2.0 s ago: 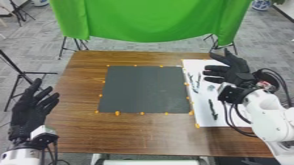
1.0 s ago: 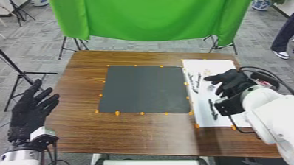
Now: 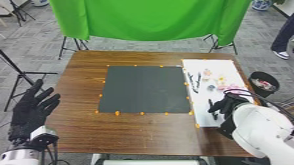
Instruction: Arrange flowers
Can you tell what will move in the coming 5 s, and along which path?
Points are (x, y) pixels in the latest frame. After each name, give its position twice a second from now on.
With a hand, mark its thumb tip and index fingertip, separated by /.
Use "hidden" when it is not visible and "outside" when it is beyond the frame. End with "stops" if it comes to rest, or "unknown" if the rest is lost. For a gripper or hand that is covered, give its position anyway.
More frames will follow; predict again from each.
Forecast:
left robot hand: (40, 81)/(52, 89) (43, 79)/(54, 88) (44, 78)/(56, 87) (45, 78)/(56, 87) (44, 79)/(55, 88) (42, 79)/(53, 88) (38, 81)/(50, 90) (33, 83)/(45, 92) (36, 81)/(49, 90) (44, 75)/(55, 85) (49, 69)/(60, 79)
right robot hand: (220, 112)/(209, 111) (216, 115)/(208, 115) (215, 115)/(210, 116) (215, 115)/(212, 115) (216, 112)/(213, 112) (217, 107)/(214, 107) (204, 99)/(200, 99) (170, 87)/(165, 86) (138, 90)/(134, 90) (127, 98)/(123, 98) (128, 103)/(123, 103)

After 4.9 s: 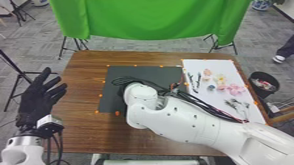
branched sprig with pale buds: (239, 109) (239, 109) (239, 109) (239, 109) hidden hidden hidden (239, 109) (240, 109) (240, 109) (237, 96)
left robot hand: (48, 69)/(59, 79) (52, 68)/(62, 77) (55, 68)/(65, 77) (45, 73)/(57, 83) (35, 81)/(47, 90) (35, 84)/(48, 93) (37, 83)/(49, 92) stops
right robot hand: (128, 103)/(124, 103) (127, 105)/(123, 105) (127, 106)/(120, 105) (123, 100)/(110, 100) (158, 83)/(141, 78) (207, 87)/(192, 83) (233, 97)/(221, 95) (242, 104)/(233, 103) (243, 109)/(236, 108) (243, 111)/(239, 110) (240, 100)/(236, 99)

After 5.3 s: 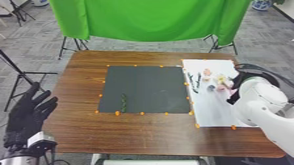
branched sprig with pale buds: (235, 88) (183, 68) (154, 81) (150, 95) (145, 97) (143, 98) (141, 99) stops
left robot hand: (36, 84)/(49, 93) (34, 84)/(47, 93) (43, 76)/(54, 86) (50, 70)/(61, 80) (53, 69)/(64, 79) (53, 71)/(64, 80) (54, 72)/(64, 82) (48, 77)/(59, 86) (43, 80)/(55, 89) (44, 81)/(56, 90) (47, 79)/(58, 88)
right robot hand: (238, 93)/(234, 91) (188, 74)/(185, 72) (158, 86)/(155, 85) (154, 101)/(150, 100) (149, 103)/(145, 102) (147, 104)/(142, 102) (145, 105)/(139, 102) (141, 96)/(130, 92) (161, 72)/(149, 68) (194, 76)/(184, 74) (200, 83)/(190, 81)

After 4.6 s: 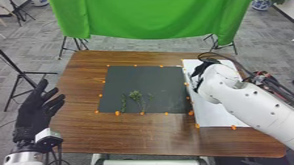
V-shaped dark green sprig: (195, 82) (195, 82) (195, 82) (195, 82) (196, 82) (197, 82) (186, 75) (174, 73) (160, 93) (161, 98) (161, 100)
left robot hand: (45, 81)/(57, 90) (47, 79)/(59, 88) (49, 78)/(61, 87) (50, 78)/(61, 86) (49, 78)/(61, 87) (47, 79)/(59, 88) (46, 81)/(58, 90) stops
right robot hand: (201, 79)/(191, 77) (199, 84)/(190, 82) (198, 88)/(190, 87) (198, 89)/(192, 88) (199, 89)/(196, 88) (200, 89)/(197, 88) (190, 82)/(187, 81) (179, 80)/(175, 79) (168, 100)/(165, 98) (169, 106)/(165, 105) (169, 108)/(165, 106)

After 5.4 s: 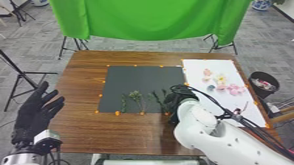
left robot hand: (45, 83)/(57, 92) (44, 83)/(56, 92) (46, 82)/(57, 91) (48, 81)/(59, 90) (50, 81)/(60, 90) (51, 81)/(61, 89) (50, 81)/(61, 90) (49, 82)/(60, 90) (46, 83)/(57, 91) (43, 83)/(55, 92) (37, 83)/(49, 91)
right robot hand: (171, 108)/(164, 102) (191, 90)/(180, 85) (206, 87)/(196, 84) (209, 90)/(201, 88) (211, 91)/(203, 90) (212, 91)/(206, 90) (212, 92)/(205, 91) (208, 93)/(201, 94) (206, 93)/(200, 93) (204, 92)/(200, 92) (174, 79)/(171, 78)

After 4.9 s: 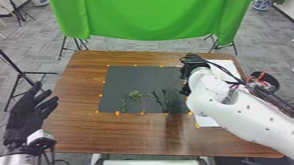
left robot hand: (39, 83)/(50, 92) (32, 82)/(44, 91) (39, 73)/(51, 81) (40, 66)/(52, 75) (42, 61)/(54, 71) (41, 60)/(53, 70) (41, 64)/(53, 73) (40, 73)/(53, 82) (40, 82)/(52, 90) (42, 84)/(54, 92) (46, 82)/(57, 91)
right robot hand: (185, 78)/(181, 77) (131, 79)/(127, 79) (110, 104)/(106, 103) (112, 103)/(108, 102) (113, 101)/(110, 100) (114, 102)/(109, 101) (124, 100)/(117, 97) (146, 92)/(137, 89) (168, 84)/(157, 80) (198, 81)/(186, 78) (226, 82)/(215, 79)

